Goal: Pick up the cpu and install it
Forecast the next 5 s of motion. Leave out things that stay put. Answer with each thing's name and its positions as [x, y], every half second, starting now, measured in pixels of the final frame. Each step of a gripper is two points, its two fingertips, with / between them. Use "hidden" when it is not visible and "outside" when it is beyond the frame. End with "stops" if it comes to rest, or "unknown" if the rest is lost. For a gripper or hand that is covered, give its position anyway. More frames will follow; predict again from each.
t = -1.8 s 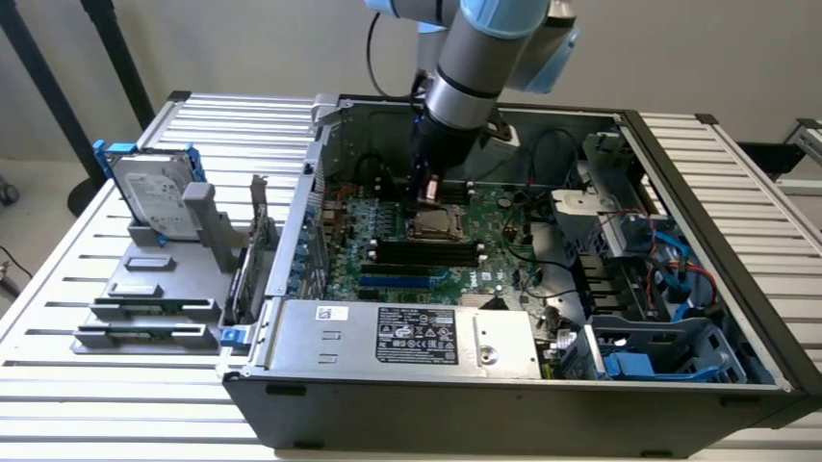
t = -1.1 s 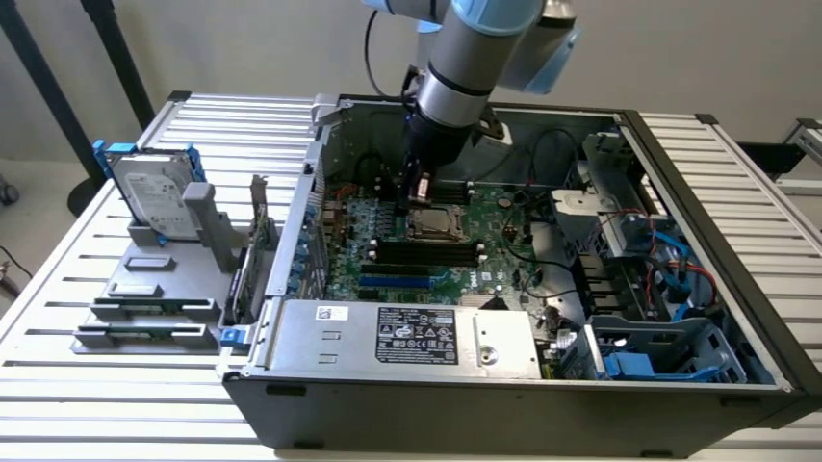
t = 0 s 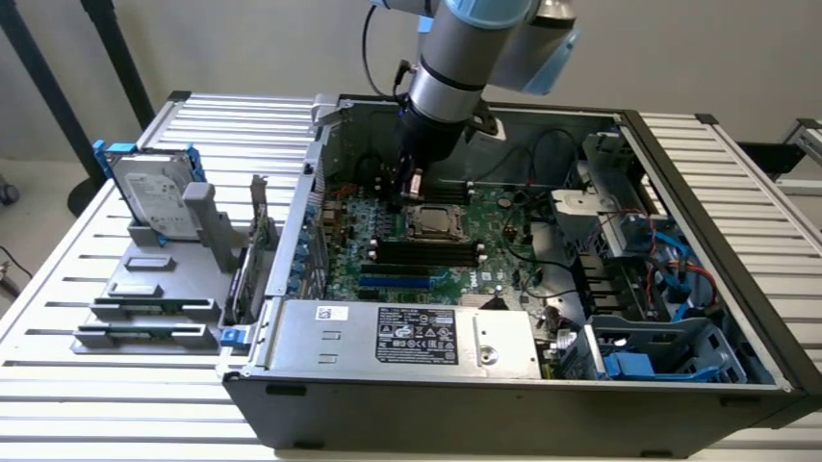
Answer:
gripper: [394, 214]/[394, 214] [394, 213]/[394, 213] [394, 213]/[394, 212] [392, 213]/[392, 213] [384, 215]/[384, 214] [377, 214]/[377, 214] [374, 211]/[374, 211] [373, 208]/[373, 208] [373, 204]/[373, 203] [374, 200]/[374, 199] [375, 197]/[376, 197]

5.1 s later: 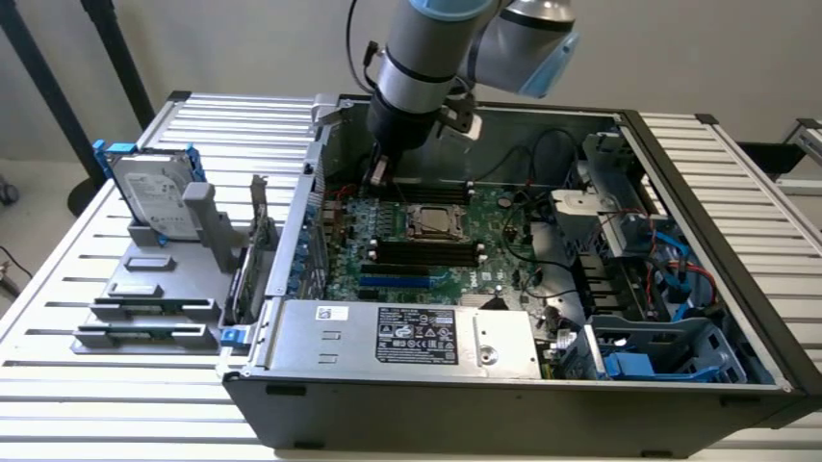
gripper: [376, 197]/[376, 196] [377, 195]/[377, 195] [379, 194]/[379, 193] [380, 191]/[380, 191] [379, 188]/[380, 188] [379, 184]/[379, 184] [379, 182]/[379, 182] [380, 181]/[380, 181] [382, 180]/[383, 180] [385, 178]/[385, 178] [387, 175]/[387, 174]

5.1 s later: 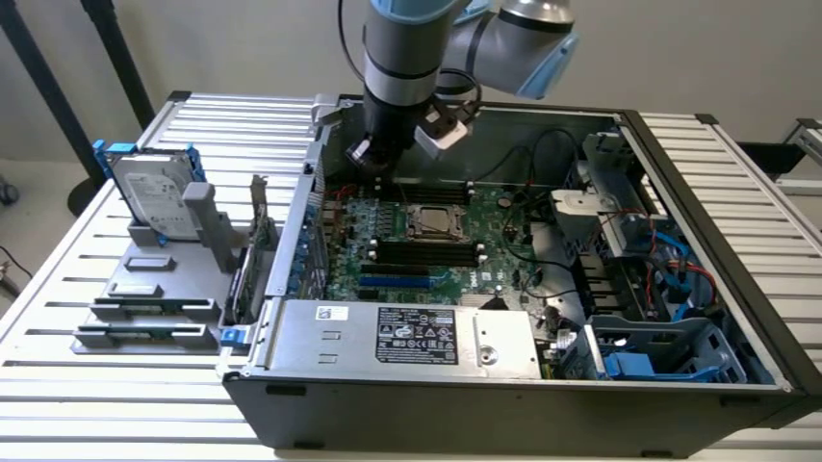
metal CPU socket lever: [401, 191] [403, 190] [405, 189] [407, 189] [411, 189] [415, 190] [419, 191] stops
gripper: [387, 174]/[388, 173] [389, 172]/[389, 172] [391, 171]/[391, 171] [395, 171]/[395, 170] [402, 170]/[402, 170] [410, 170]/[410, 170] [412, 171]/[413, 170] [412, 173]/[413, 173] [412, 178]/[412, 178] [412, 183]/[413, 183] [412, 188]/[412, 188]

